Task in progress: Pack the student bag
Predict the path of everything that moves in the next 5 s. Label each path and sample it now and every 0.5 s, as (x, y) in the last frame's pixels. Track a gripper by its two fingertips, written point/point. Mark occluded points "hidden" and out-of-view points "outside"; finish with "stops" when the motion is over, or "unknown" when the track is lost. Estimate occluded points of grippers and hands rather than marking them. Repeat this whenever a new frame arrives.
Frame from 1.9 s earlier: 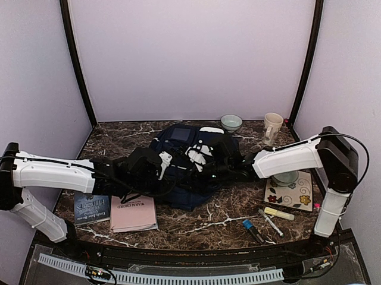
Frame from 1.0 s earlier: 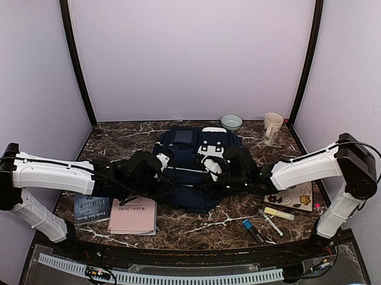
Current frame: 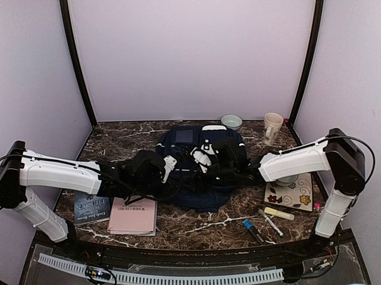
robot's left gripper: (175, 185)/(175, 185) (175, 185)/(175, 185) (166, 182)/(167, 182) (163, 183)/(163, 183) (166, 183)/(167, 184) (165, 184)/(166, 184) (164, 180)/(164, 180) (158, 174)/(159, 174) (154, 170)/(160, 173) (167, 166)/(181, 179) (192, 197)/(200, 215)
robot's right gripper: (181, 186)/(189, 174) (182, 189)/(183, 187) (195, 190)/(195, 190) (193, 193)/(200, 184) (177, 189)/(185, 178) (176, 191)/(177, 189) (186, 190)/(186, 189) (187, 189)/(187, 189) (186, 191)/(194, 183) (204, 168)/(222, 163) (234, 180)/(252, 179)

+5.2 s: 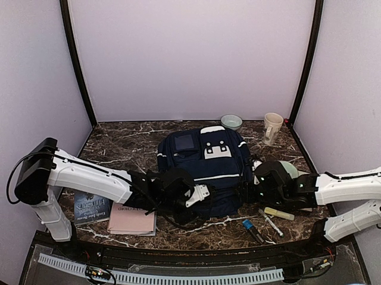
navy blue backpack: (204, 170) (203, 167) (201, 161) (199, 158) stops
pink Warm Chord book: (134, 206) (134, 206) (134, 206) (134, 206) (134, 206) (134, 206) (134, 206) (137, 206) (140, 209) (139, 211) (142, 210)
robot's left gripper: (194, 199)/(200, 216) (187, 194)/(194, 209) (179, 183)/(187, 197) (174, 174)/(184, 190) (151, 156)/(172, 173) (119, 174)/(144, 182) (103, 196)/(127, 198) (114, 202)/(136, 202) (120, 205)/(141, 205) (111, 207)/(133, 205) (111, 208)/(132, 205)
robot's right gripper: (234, 188)/(249, 186) (226, 187)/(238, 186) (218, 178)/(229, 178) (214, 170)/(225, 170) (208, 165)/(219, 164) (177, 192)/(189, 187) (159, 209)/(172, 202) (151, 214)/(165, 207) (153, 215)/(162, 211) (155, 209)/(156, 208) (159, 206)/(160, 206)

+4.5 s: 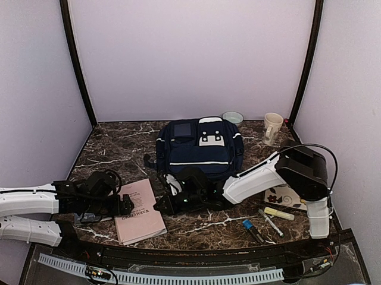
pink Warm Chord book: (139, 211) (142, 210) (145, 208) (147, 204) (148, 202) (147, 191) (152, 177) (163, 162) (172, 146) (174, 133) (178, 129)
robot's left gripper: (111, 207)/(133, 205) (112, 208)/(132, 205) (123, 206)/(141, 203) (128, 205)/(143, 203) (128, 201)/(140, 199) (134, 186)/(136, 186) (137, 174)/(138, 174) (146, 156)/(148, 156) (156, 142)/(158, 143) (157, 129)/(160, 129) (160, 125)/(160, 125)
robot's right gripper: (155, 208)/(156, 208) (159, 206)/(160, 206) (165, 202)/(166, 202) (167, 200)/(167, 200) (168, 199)/(168, 199) (167, 196)/(167, 196) (166, 184)/(179, 178) (194, 171)/(211, 165) (207, 166)/(224, 161) (210, 157)/(225, 154) (200, 161)/(206, 158)

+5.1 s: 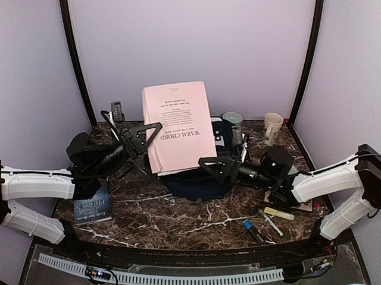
pink Warm Chord book: (179, 128) (176, 127) (176, 126) (191, 127) (217, 129) (242, 130) (261, 132) (256, 139) (247, 150) (235, 165) (218, 185)
robot's left gripper: (159, 125)/(160, 125) (155, 125)/(155, 125) (154, 126)/(154, 127) (158, 137)/(165, 141) (177, 148)/(189, 160) (201, 165)/(208, 177) (208, 171)/(213, 180) (206, 174)/(207, 174) (201, 152)/(202, 152) (197, 140)/(198, 141) (198, 133)/(198, 134)
robot's right gripper: (200, 161)/(204, 157) (200, 151)/(199, 150) (199, 150)/(198, 149) (214, 145)/(215, 145) (248, 142)/(251, 142) (266, 150)/(268, 150) (272, 150)/(274, 150) (272, 152)/(274, 152) (268, 157)/(270, 157) (255, 181)/(256, 181) (241, 198)/(242, 198)

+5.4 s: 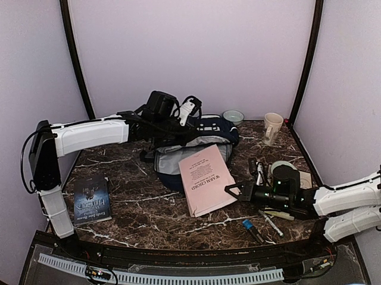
navy blue backpack: (194, 153) (194, 157) (192, 160) (191, 161) (192, 163) (192, 165) (192, 161) stops
pink Warm Chord book: (208, 180) (197, 169) (188, 160) (183, 159) (183, 162) (183, 164) (183, 161) hidden hidden hidden hidden
robot's left gripper: (198, 133)/(199, 133) (203, 138)/(203, 139) (202, 138)/(202, 138) (204, 139)/(205, 139) (204, 142)/(204, 142) (195, 134)/(195, 134) (198, 143)/(198, 143) (179, 152)/(192, 159) (134, 148)/(156, 154) (98, 163)/(120, 159) (76, 178)/(95, 166)
robot's right gripper: (226, 189)/(227, 190) (218, 175)/(219, 176) (203, 165)/(203, 166) (196, 161)/(197, 162) (196, 161)/(202, 167) (205, 161)/(213, 167) (224, 158)/(234, 161) (230, 157)/(241, 159) (229, 159)/(240, 160) (226, 163)/(237, 164) (225, 164)/(236, 165)

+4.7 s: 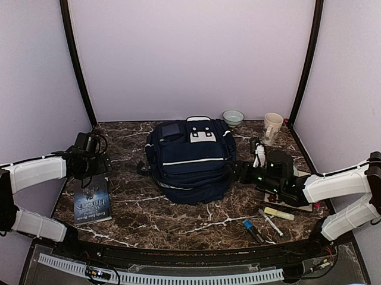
blue Wuthering Heights book: (92, 200) (92, 200) (92, 200) (92, 200) (92, 200) (93, 199) (97, 196) (107, 190) (118, 182) stops
robot's left gripper: (88, 170)/(109, 163) (71, 186)/(88, 172) (76, 195)/(89, 181) (89, 185)/(98, 175) (93, 188)/(103, 179) (68, 204)/(84, 188) (76, 207)/(89, 190) (89, 201)/(99, 186) (100, 192)/(111, 180) (90, 191)/(102, 179) (93, 184)/(105, 174)
robot's right gripper: (225, 164)/(237, 165) (225, 165)/(236, 165) (223, 166)/(235, 166) (215, 167)/(226, 167) (192, 175)/(203, 173) (177, 187)/(187, 184) (176, 187)/(187, 184) (175, 186)/(185, 183) (172, 184)/(182, 181) (164, 170)/(173, 168) (145, 168)/(152, 167)

